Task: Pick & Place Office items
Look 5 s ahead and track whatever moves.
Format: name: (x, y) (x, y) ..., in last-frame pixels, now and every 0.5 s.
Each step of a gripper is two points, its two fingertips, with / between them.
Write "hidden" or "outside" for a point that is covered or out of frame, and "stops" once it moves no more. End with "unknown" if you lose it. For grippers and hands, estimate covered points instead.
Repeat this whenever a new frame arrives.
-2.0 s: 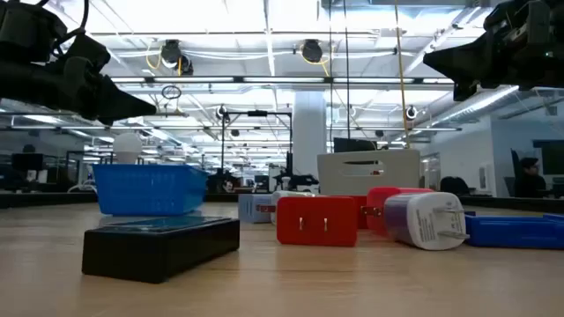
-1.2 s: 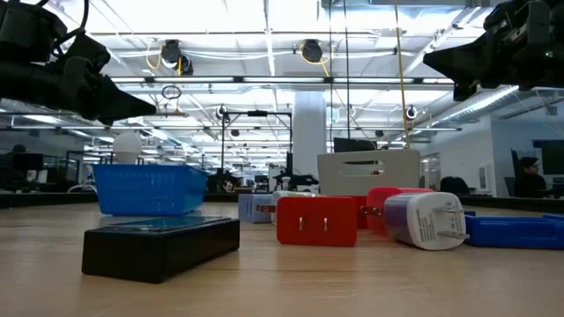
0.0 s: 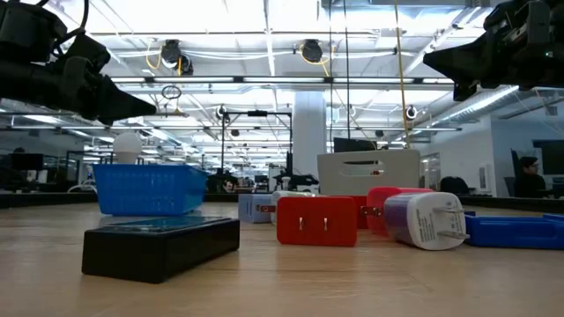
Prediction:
robot's left gripper: (157, 112)/(157, 111) (157, 112)/(157, 111) (157, 112)/(157, 111) (157, 112)/(157, 111) (160, 88)/(160, 86) (162, 77)/(162, 75) (157, 117)/(157, 116) (157, 117)/(157, 116) (154, 121)/(154, 119) (150, 126)/(150, 125) (150, 127)/(150, 126)
robot's right gripper: (435, 84)/(435, 84) (435, 84)/(435, 84) (435, 84)/(435, 85) (435, 84)/(435, 84) (435, 82)/(435, 82) (435, 95)/(435, 96) (434, 108)/(434, 109) (434, 111)/(434, 111) (437, 116)/(437, 116) (411, 74)/(410, 75) (391, 81)/(391, 81)

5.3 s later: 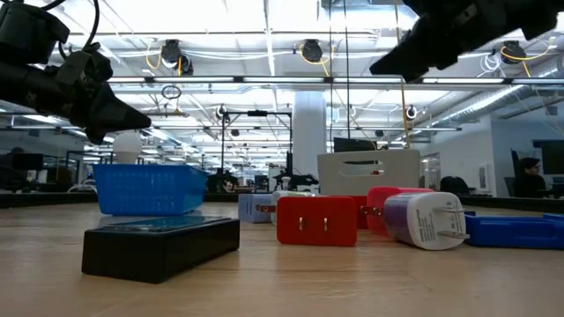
pink-red USB charger: (399, 212) (399, 212) (399, 212) (399, 212) (399, 212) (399, 212) (397, 200) (385, 138) (373, 77) (385, 36) (407, 45)
purple and white USB charger: (424, 221) (424, 221) (424, 221) (424, 221) (424, 221) (423, 221) (417, 222) (411, 223) (405, 223) stops
robot's right gripper: (376, 71)/(376, 71) (362, 66)/(362, 66) (365, 112)/(363, 113) (399, 136)/(368, 142) (416, 176)/(378, 175) (420, 199)/(380, 197) (415, 245)/(377, 234) (402, 243)/(369, 231) (357, 106)/(341, 115) (389, 11)/(376, 27) (406, 36)/(399, 46)

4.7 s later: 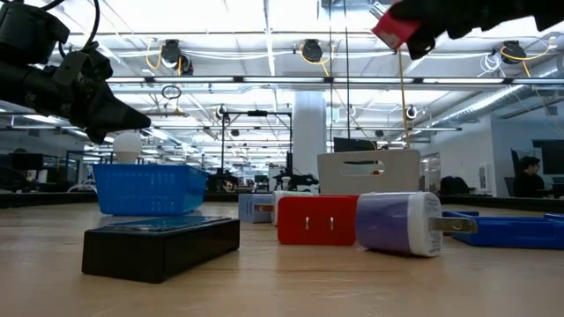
pink-red USB charger: (397, 26) (413, 58) (428, 63) (423, 61) (411, 66) (393, 112) (390, 156) (392, 179) hidden hidden hidden
robot's right gripper: (398, 14)/(387, 28) (415, 49)/(409, 59) (433, 61)/(427, 70) (431, 80)/(427, 88) (410, 61)/(408, 69) (388, 122)/(390, 124) (386, 170)/(388, 169) (385, 200)/(387, 198) (384, 202)/(386, 198) (376, 157)/(379, 158) (389, 70)/(387, 79)

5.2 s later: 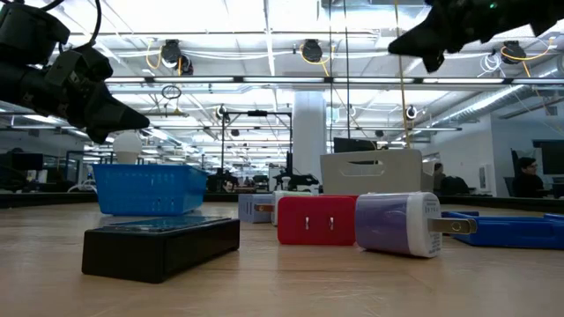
black rectangular box: (161, 247) (161, 247) (161, 247) (161, 247) (161, 247) (161, 247) (161, 247) (161, 247) (161, 247) (161, 247) (173, 245)
robot's left gripper: (148, 128)/(147, 127) (148, 128)/(147, 127) (148, 128)/(148, 127) (152, 125)/(152, 123) (154, 120)/(154, 119) (178, 60)/(178, 58) (223, 35)/(223, 32) (224, 64)/(217, 57) (238, 122)/(187, 91) (212, 222)/(112, 222) (236, 236)/(144, 263)
robot's right gripper: (399, 48)/(399, 50) (432, 35)/(432, 35) (448, 55)/(448, 55) (445, 78)/(445, 78) (449, 82)/(449, 82) (449, 82)/(449, 82) (449, 82)/(449, 82) (449, 78)/(449, 78) stops

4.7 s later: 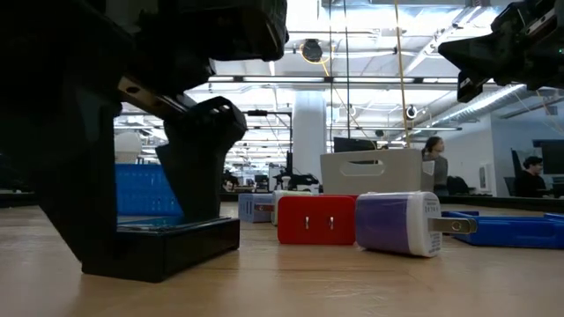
black rectangular box: (161, 247) (182, 243) (181, 168) (244, 16) hidden hidden hidden hidden (144, 12) (137, 50) (136, 50)
robot's left gripper: (217, 241)/(110, 264) (226, 242)/(149, 257) (232, 178)/(163, 172) outside outside outside outside outside (159, 25)/outside (151, 60)/(135, 39) (150, 71)/(134, 51)
robot's right gripper: (450, 74)/(450, 74) (449, 75)/(449, 75) (449, 75)/(449, 75) (449, 76)/(449, 76) (449, 74)/(449, 74) (449, 75)/(449, 75) (449, 83)/(449, 83) (449, 79)/(449, 79) (449, 84)/(449, 84) stops

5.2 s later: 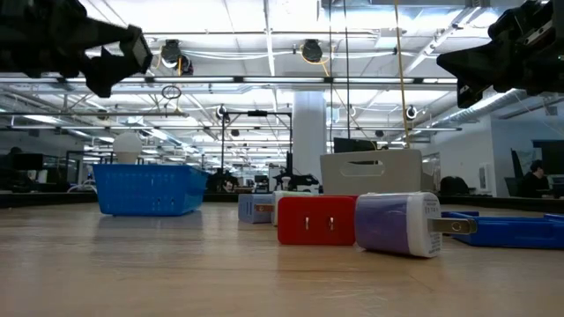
black rectangular box: (136, 49) (149, 12) (165, 68) (159, 123) (154, 178) (157, 197) (159, 201) stops
robot's left gripper: (151, 59)/(134, 34) (164, 26)/outside (177, 79)/(173, 66) (177, 147)/(175, 145) (170, 187)/(168, 191) (168, 201)/(167, 206) (170, 201)/(169, 207) (169, 201)/(169, 207) (182, 169)/(182, 170) (210, 63)/(210, 54) (186, 5)/(186, 4)
robot's right gripper: (449, 86)/(449, 86) (447, 88)/(447, 88) (447, 93)/(447, 93) (447, 93)/(447, 93) (447, 93)/(447, 93) (447, 94)/(447, 94) stops

